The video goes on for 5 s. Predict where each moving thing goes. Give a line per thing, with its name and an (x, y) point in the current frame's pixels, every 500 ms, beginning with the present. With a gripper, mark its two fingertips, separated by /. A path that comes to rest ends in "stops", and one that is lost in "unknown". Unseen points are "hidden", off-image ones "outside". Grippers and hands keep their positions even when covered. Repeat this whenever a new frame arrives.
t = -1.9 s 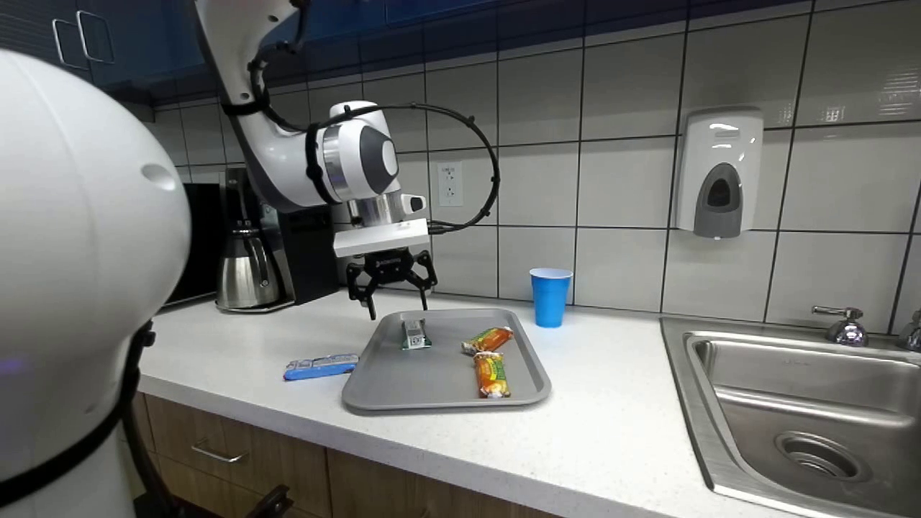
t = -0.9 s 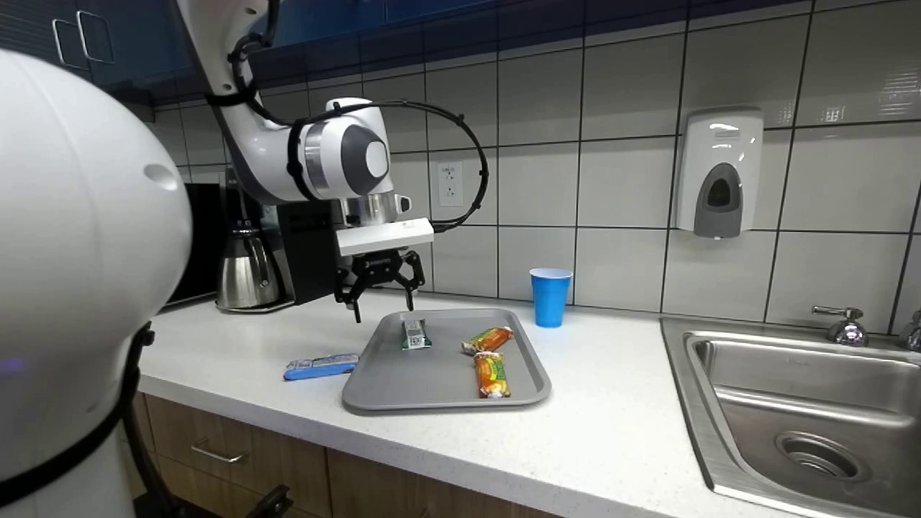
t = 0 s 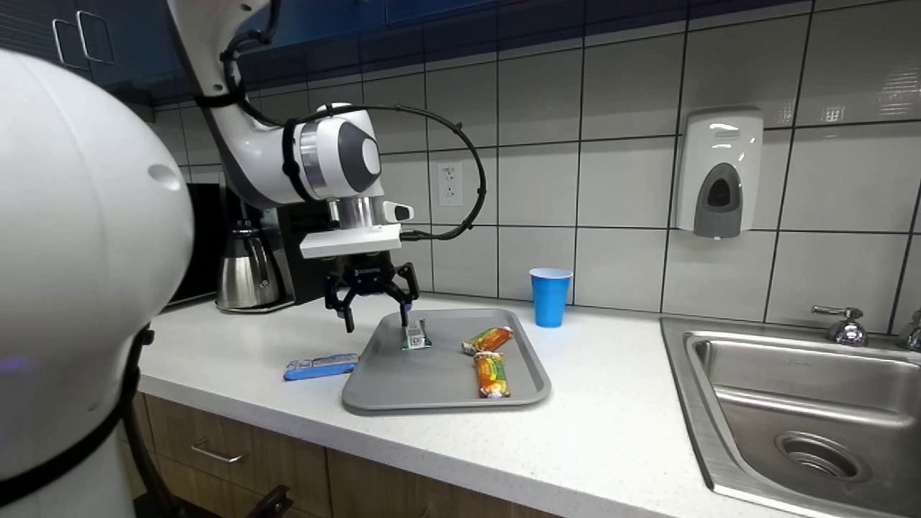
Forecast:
gripper: (403, 323)/(353, 330) (365, 332)/(319, 332) (348, 340)/(312, 335) (334, 355)/(305, 346) (330, 358)/(307, 346) (331, 365)/(313, 353) (332, 371)/(315, 358) (331, 371)/(313, 358) (331, 371)/(313, 359) (336, 368)/(320, 355) (328, 373)/(315, 358)

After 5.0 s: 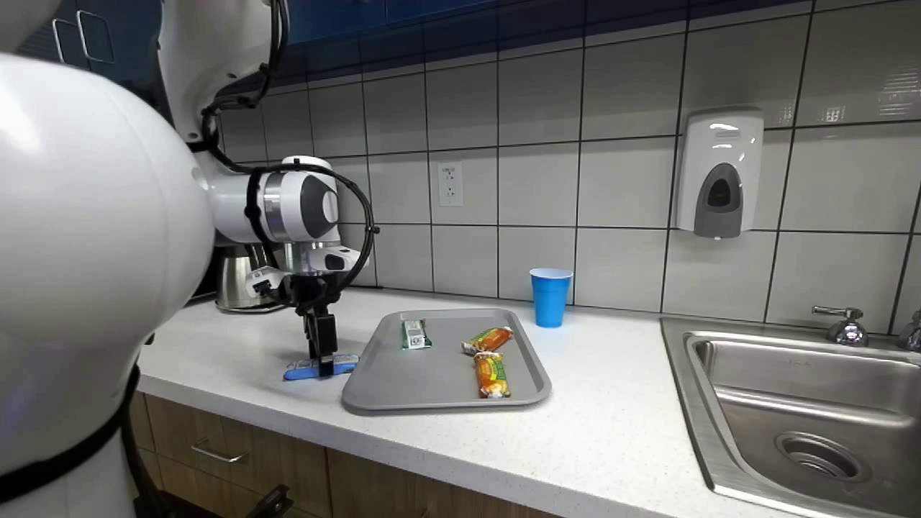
blue wrapped snack bar: (321, 367) (321, 367) (319, 364) (322, 353) (325, 341) (332, 331) (351, 326) (372, 330) (393, 340) (411, 357) (414, 364)
gripper: (328, 373)/(315, 358) (325, 373)/(314, 357) (323, 371)/(316, 360) (322, 368)/(317, 361) (324, 352)/(320, 345) (333, 335)/(331, 329) (353, 330)/(351, 324) (372, 336)/(370, 330) (396, 344)/(395, 338) (412, 362)/(411, 355) (418, 371)/(416, 358)

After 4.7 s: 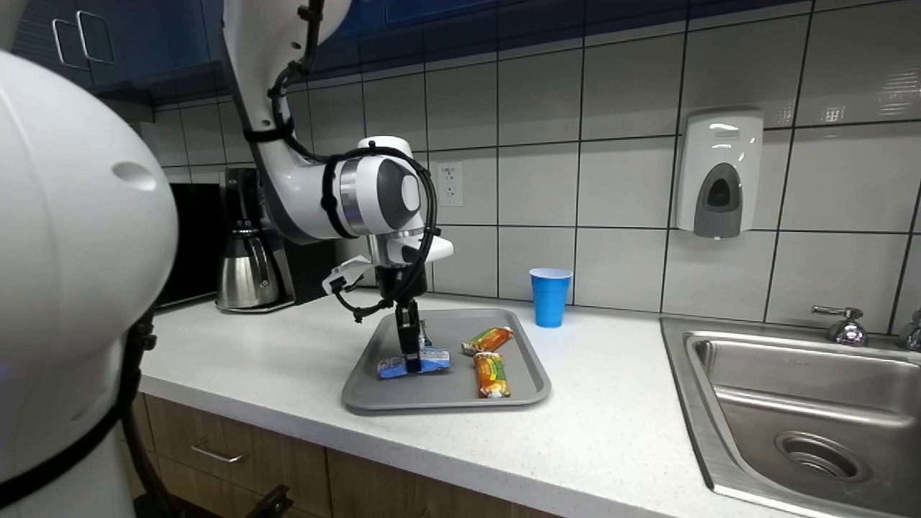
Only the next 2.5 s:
gripper: (415, 369)/(413, 362) (418, 370)/(416, 353) (412, 359)/(409, 338) (408, 336)/(400, 316) (392, 317)/(374, 300) (376, 308)/(348, 294)

